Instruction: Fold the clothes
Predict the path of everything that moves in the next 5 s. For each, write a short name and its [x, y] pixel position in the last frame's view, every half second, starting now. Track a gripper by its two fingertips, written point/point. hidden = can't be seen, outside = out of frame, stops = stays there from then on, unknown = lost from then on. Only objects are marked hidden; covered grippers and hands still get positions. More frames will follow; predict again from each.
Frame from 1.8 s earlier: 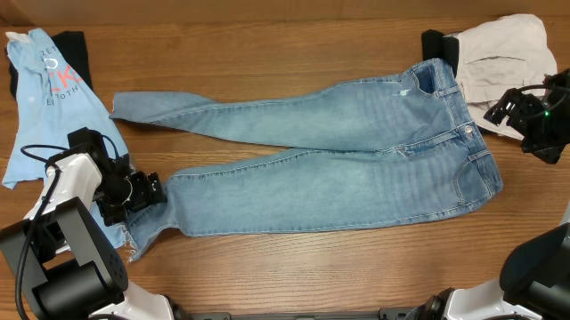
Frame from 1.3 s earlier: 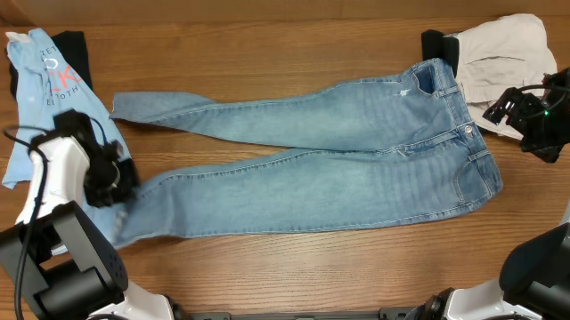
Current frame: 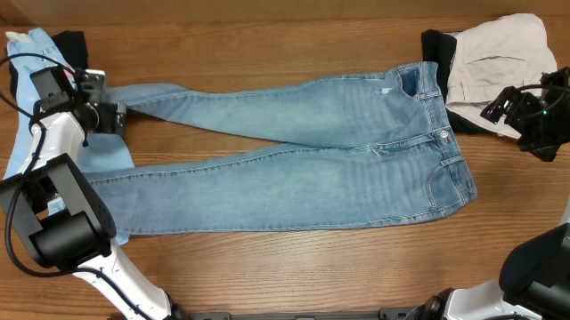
blue denim jeans: [304, 161] [290, 159] [276, 157] [276, 157] [276, 157] [276, 157] [276, 157] [273, 154] [269, 153] stops
robot's left gripper: [81, 111]/[122, 115] [98, 89]/[98, 89] [57, 86]/[99, 103] [112, 88]/[153, 103] [91, 99]/[133, 112] [99, 97]/[127, 105] [117, 108]/[131, 112] [109, 78]/[110, 78] [123, 88]/[123, 88] [111, 94]/[111, 94] [128, 88]/[128, 88]
robot's right gripper: [481, 114]/[517, 141] [480, 117]/[516, 144] [483, 111]/[518, 136] [463, 90]/[501, 109] [461, 94]/[499, 114] [459, 98]/[497, 117] [457, 101]/[495, 121] [457, 102]/[495, 122] [458, 100]/[495, 120] [458, 98]/[496, 118] [457, 102]/[494, 122]

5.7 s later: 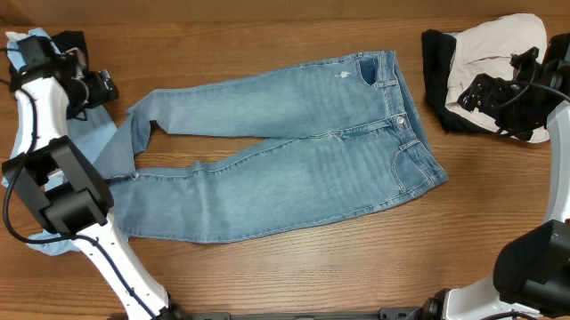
blue denim jeans: [269, 157] [269, 157] [265, 154] [261, 152] [260, 152] [260, 152] [279, 139] [307, 127] stops
robot's left gripper: [87, 104]/[118, 89] [93, 133]/[136, 127] [88, 130]/[88, 130] [37, 131]/[80, 112] [37, 68]/[84, 47] [88, 59]/[135, 49] [86, 60]/[133, 50] [76, 71]/[123, 62] [40, 102]/[108, 88] [111, 222]/[149, 188] [117, 237]/[131, 201]
robot's right gripper: [458, 101]/[495, 120] [458, 98]/[496, 117] [458, 97]/[496, 117] [458, 96]/[494, 116] [387, 79]/[423, 81] [378, 86]/[392, 87] [424, 50]/[424, 50] [444, 49]/[484, 63] [493, 70]/[545, 96] [429, 149]/[462, 172] [421, 165]/[438, 187]

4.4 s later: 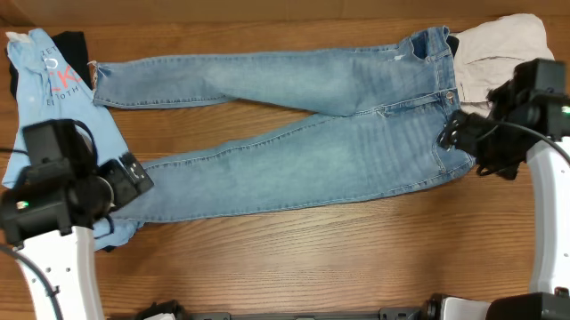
blue denim jeans: [303, 127] [303, 127] [303, 127] [303, 127] [303, 127] [303, 127] [303, 127] [293, 141] [287, 150] [297, 138] [294, 136]
robot's left gripper: [96, 206]/[141, 175] [124, 248]/[140, 212] [112, 234]/[130, 201] [118, 223]/[135, 195] [116, 214]/[130, 191] [115, 187]/[115, 187] [115, 189]/[115, 189] [66, 186]/[66, 186] [68, 184]/[69, 184] [77, 104]/[77, 104] [58, 102]/[82, 81]
robot's right gripper: [436, 142]/[477, 162] [424, 169]/[439, 192] [419, 166]/[438, 184] [417, 166]/[436, 185] [417, 165]/[436, 184] [419, 168]/[436, 184] [434, 178]/[438, 183] [474, 191]/[474, 192] [483, 161]/[483, 161] [430, 96]/[430, 96] [423, 95]/[423, 95]

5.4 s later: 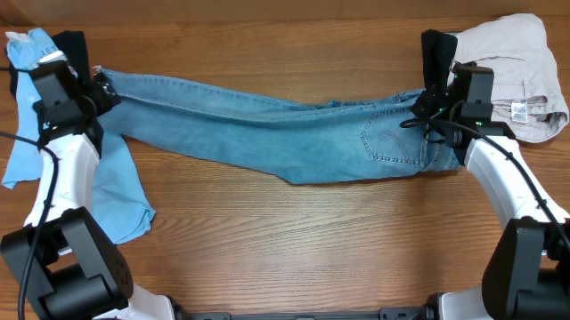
blue denim jeans: [292, 135] [291, 134] [290, 133] [290, 133] [290, 133] [290, 133] [290, 133] [290, 133] [290, 133] [290, 133] [265, 126]
robot's left gripper: [58, 103]/[101, 84] [107, 118]/[142, 109] [95, 81]/[136, 72] [126, 126]/[166, 111] [151, 139]/[189, 127] [150, 134]/[188, 123] [79, 75]/[121, 74] [100, 87]/[136, 87] [93, 79]/[129, 83] [102, 89]/[125, 91] [101, 83]/[101, 83]
robot's right gripper: [423, 99]/[423, 99] [423, 102]/[423, 102] [411, 67]/[444, 88] [428, 110]/[468, 122] [443, 139]/[478, 156] [431, 142]/[456, 158] [429, 120]/[461, 136] [428, 123]/[460, 139] stops

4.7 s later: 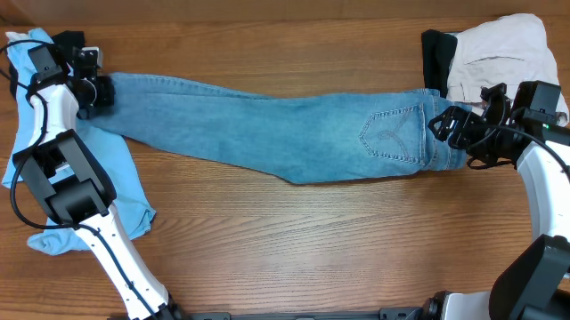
blue denim jeans: [290, 133] [248, 122] [296, 127] [306, 129] [312, 130] [312, 130] [322, 126] [317, 125] [298, 125] [298, 118] [346, 125]
robot's left gripper: [111, 90]/[114, 90] [72, 64]/[72, 64] [199, 50]/[199, 50] [271, 77]/[307, 87] [253, 83]/[293, 96] [250, 75]/[291, 89] [250, 75]/[291, 89] [140, 50]/[190, 49] [135, 50]/[185, 48] [151, 66]/[197, 65] [165, 66]/[210, 68]
robot's right gripper: [428, 125]/[461, 141] [428, 126]/[461, 142] [427, 118]/[459, 134] [475, 31]/[516, 44] [452, 91]/[489, 110] [422, 133]/[455, 146] [422, 149]/[423, 149] [434, 101]/[434, 101] [278, 102]/[279, 102] [332, 90]/[332, 90] [459, 94]/[459, 95]

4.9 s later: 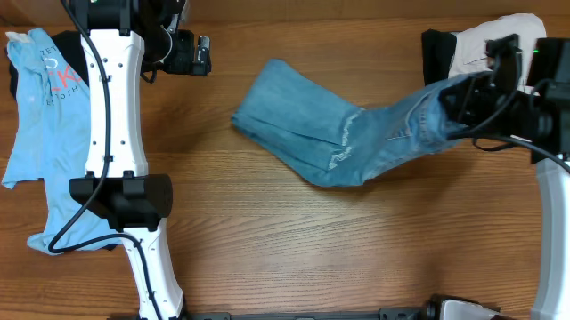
blue denim jeans: [346, 124] [349, 126] [327, 124] [305, 122] [289, 120] [289, 120] [287, 120] [299, 120] [309, 119] [322, 102] [356, 60]
robot's left gripper: [165, 66]/[210, 68] [210, 71]/[232, 74] [266, 113]/[266, 113] [267, 128]/[267, 128] [129, 122]/[155, 113] [196, 105]/[218, 106] [195, 102]/[218, 104] [199, 104]/[222, 107] [206, 104]/[230, 108] [211, 105]/[235, 109] [211, 105]/[235, 109]
robot's right gripper: [442, 96]/[442, 96] [413, 93]/[413, 93] [367, 84]/[368, 83] [257, 56]/[258, 55] [258, 66]/[289, 55] [329, 122]/[363, 146] [282, 148]/[310, 176] [281, 159]/[310, 185] [339, 143]/[354, 151] [364, 110]/[365, 110] [412, 3]/[413, 3]

